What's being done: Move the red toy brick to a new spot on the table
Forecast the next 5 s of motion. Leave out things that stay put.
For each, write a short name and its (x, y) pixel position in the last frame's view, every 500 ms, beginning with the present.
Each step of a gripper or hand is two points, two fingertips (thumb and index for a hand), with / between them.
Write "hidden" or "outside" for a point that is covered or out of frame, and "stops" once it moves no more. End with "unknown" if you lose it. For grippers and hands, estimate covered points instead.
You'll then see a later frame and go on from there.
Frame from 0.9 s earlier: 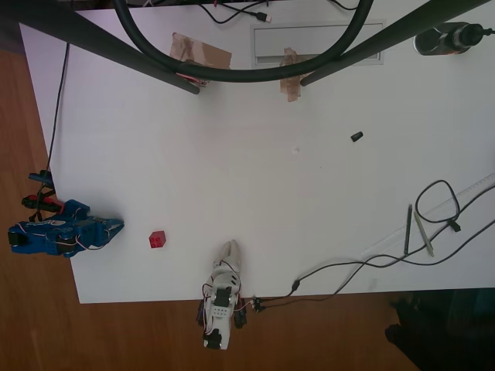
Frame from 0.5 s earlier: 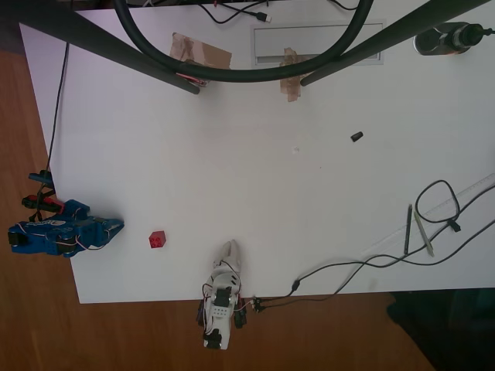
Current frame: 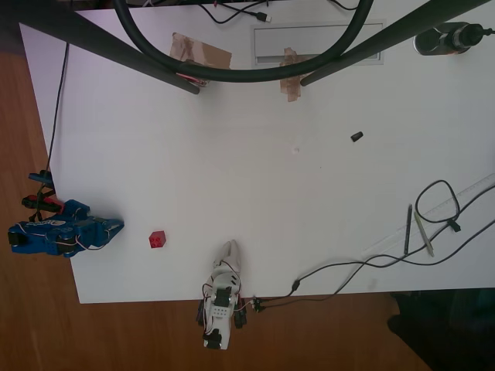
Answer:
red toy brick: (157, 239) (157, 239) (157, 239) (157, 239) (157, 239) (157, 239) (157, 239) (156, 239) (150, 251) (127, 287) (101, 289)
human hand: outside outside outside outside outside outside (105, 3)/(116, 9) (105, 5)/(116, 13) (91, 11)/(102, 18) (41, 36)/(54, 43) (27, 50)/(39, 58)
gripper: (125, 222)/(125, 222) (125, 222)/(125, 222) (125, 222)/(125, 222) (125, 222)/(125, 222) (130, 222)/(130, 222) (155, 242)/(156, 232) (162, 254)/(163, 239) (162, 250)/(164, 237) (157, 254)/(160, 248) (122, 301)/(129, 299) (96, 294)/(103, 296)

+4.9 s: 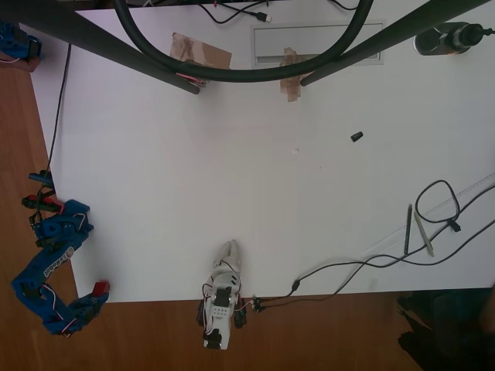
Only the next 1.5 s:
human hand: (27, 51)/(39, 59) (24, 45)/(38, 53) (38, 27)/(51, 36) outside
gripper: (98, 296)/(105, 297) (95, 288)/(105, 290) (110, 313)/(122, 313) (136, 235)/(137, 234)

